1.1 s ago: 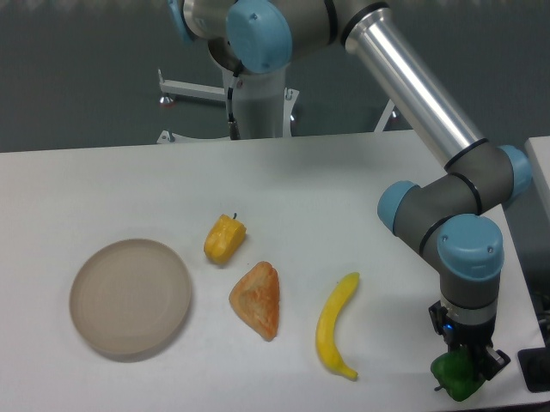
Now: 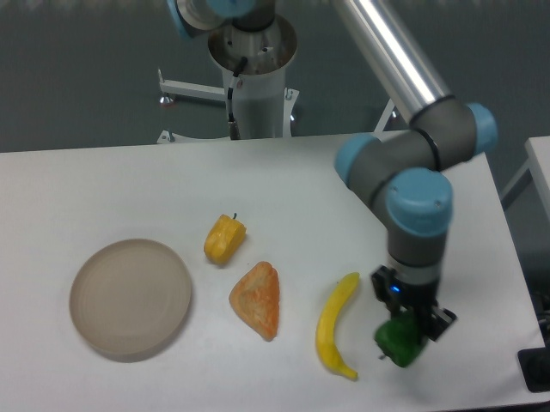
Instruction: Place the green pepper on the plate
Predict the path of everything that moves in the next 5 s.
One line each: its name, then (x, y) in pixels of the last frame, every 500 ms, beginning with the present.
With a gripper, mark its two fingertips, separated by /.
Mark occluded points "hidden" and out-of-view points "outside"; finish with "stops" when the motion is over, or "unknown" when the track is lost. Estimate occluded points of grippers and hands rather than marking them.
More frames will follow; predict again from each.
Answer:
green bell pepper: (400, 339) (308, 305) (224, 285) (169, 284) (141, 287) (127, 289) stops
gripper: (420, 340)/(398, 324) (331, 303)/(309, 289) (236, 273)/(214, 262) (185, 280)/(162, 270) (152, 286)/(131, 276) (143, 285)/(123, 275) (141, 287)/(119, 279) (142, 287)/(118, 279) (150, 288)/(108, 273) (167, 282)/(121, 267) (257, 290)/(211, 274)

